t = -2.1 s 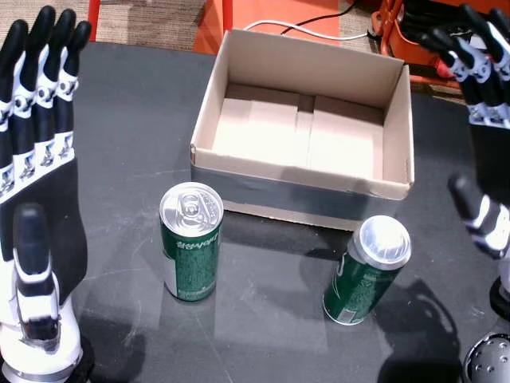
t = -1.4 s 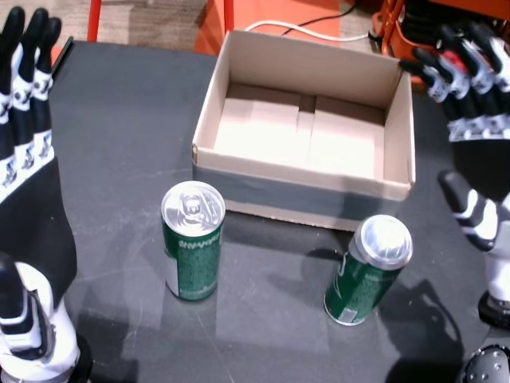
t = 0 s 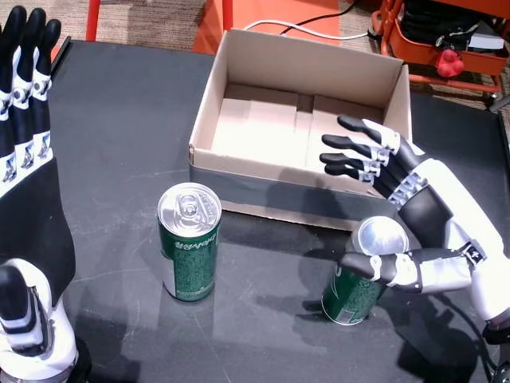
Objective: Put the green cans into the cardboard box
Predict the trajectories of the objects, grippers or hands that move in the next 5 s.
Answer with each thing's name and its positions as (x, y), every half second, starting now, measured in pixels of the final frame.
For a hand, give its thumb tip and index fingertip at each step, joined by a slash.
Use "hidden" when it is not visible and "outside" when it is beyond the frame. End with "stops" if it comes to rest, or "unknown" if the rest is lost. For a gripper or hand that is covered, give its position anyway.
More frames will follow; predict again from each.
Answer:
green soda can: (364, 271) (361, 274) (360, 274) (360, 274) (360, 274) (355, 274) (348, 275) (346, 275) (343, 275) (348, 270) (363, 256)
hand on the left: (6, 270)/(0, 19) (0, 255)/(0, 21) (0, 270)/(0, 22) (0, 275)/(0, 22) stops
hand on the right: (343, 260)/(340, 120) (337, 263)/(333, 126) (348, 259)/(344, 131) (350, 275)/(342, 154) (339, 286)/(330, 172) (320, 287)/(313, 183) (302, 292)/(296, 197) (299, 295)/(294, 203) (297, 295)/(291, 209) (304, 275)/(294, 216) (323, 223)/(307, 226)

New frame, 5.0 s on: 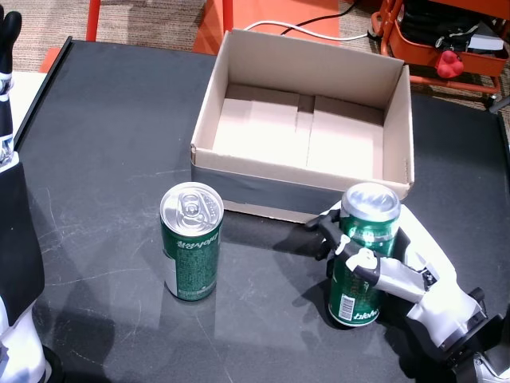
green soda can: (363, 256) (374, 107) (387, 4) (372, 11) (341, 30) (321, 50) (315, 70) (308, 84) (296, 89) (284, 94) (277, 97)
hand on the left: (0, 279)/(0, 16) (0, 275)/(0, 15) (0, 256)/(1, 14) (0, 255)/(2, 13) (0, 275)/(4, 14) (0, 286)/(7, 16) (0, 284)/(14, 18) (0, 283)/(15, 22) (0, 283)/(8, 29) (0, 283)/(1, 37) (0, 274)/(2, 35)
hand on the right: (323, 223)/(307, 226) (351, 93)/(341, 88) (377, 3)/(367, 0) (356, 17)/(346, 0) (311, 45)/(304, 0) (288, 65)/(280, 1) (300, 72)/(281, 5) (293, 65)/(277, 6) (259, 39)/(263, 3) (225, 13)/(250, 1) (393, 8)/(426, 0)

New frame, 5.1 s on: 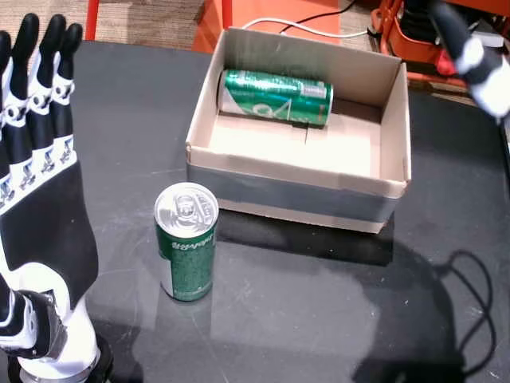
hand on the left: (0, 271)/(2, 34) (40, 235)/(16, 15) (73, 184)/(44, 12) (192, 300)/(202, 96) (263, 372)/(301, 166) (273, 350)/(309, 160) (244, 220)/(237, 0) (253, 229)/(255, 13) (262, 235)/(265, 54) (256, 240)/(258, 94) (264, 236)/(259, 90)

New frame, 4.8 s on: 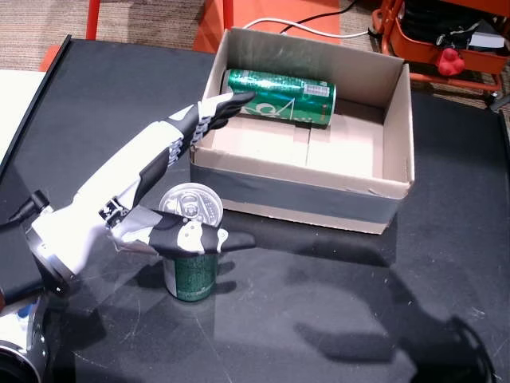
green soda can: (191, 243) (196, 243) (199, 243) (201, 247) (203, 250) (203, 253) (210, 259) (216, 270) (219, 275) (222, 281) (226, 283)
hand on the left: (252, 241)/(253, 95) (283, 228)/(268, 83) (288, 228)/(273, 81) (279, 251)/(271, 105) (271, 273)/(269, 130) (265, 287)/(265, 147) (265, 298)/(268, 158) (260, 314)/(266, 179) (257, 310)/(256, 180) (254, 306)/(246, 182) (259, 302)/(246, 181)

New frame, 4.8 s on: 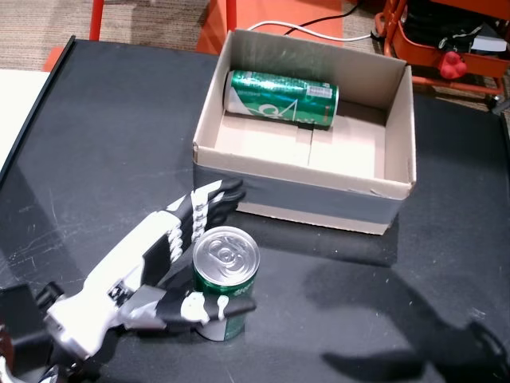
green soda can: (224, 284) (230, 281) (235, 279) (236, 280) (235, 281) (243, 282) (254, 283) (263, 283) (257, 269) (242, 249) (225, 229)
hand on the left: (253, 304)/(241, 183) (268, 300)/(255, 179) (280, 300)/(266, 181) (277, 311)/(265, 199) (275, 302)/(263, 193) (284, 309)/(272, 217) (294, 320)/(284, 248) (301, 310)/(306, 235) (293, 295)/(291, 211) (276, 272)/(266, 194) (258, 247)/(241, 177)

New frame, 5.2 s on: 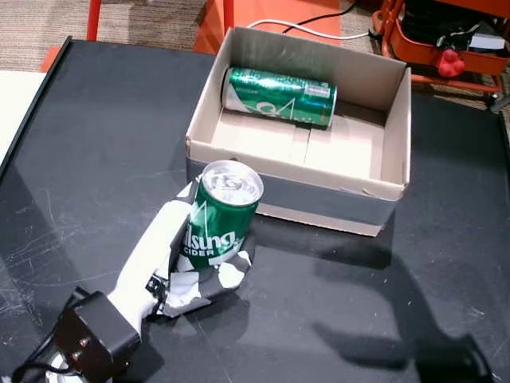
green soda can: (218, 221) (217, 153) (227, 93) (259, 49) (267, 86) (257, 108) (264, 103) (260, 105) (258, 113) (254, 123) (254, 124)
hand on the left: (251, 237)/(231, 171) (243, 177)/(237, 97) (239, 124)/(242, 48) (247, 85)/(273, 9) (246, 116)/(281, 43) (239, 128)/(272, 69) (242, 124)/(278, 69) (257, 140)/(269, 64) (262, 150)/(270, 62) (263, 138)/(272, 43) (253, 89)/(268, 7)
hand on the right: outside outside outside outside outside outside (494, 127)/(508, 16) (484, 112)/(508, 4) (489, 113)/(508, 5) (489, 106)/(508, 0) (478, 105)/(508, 0)

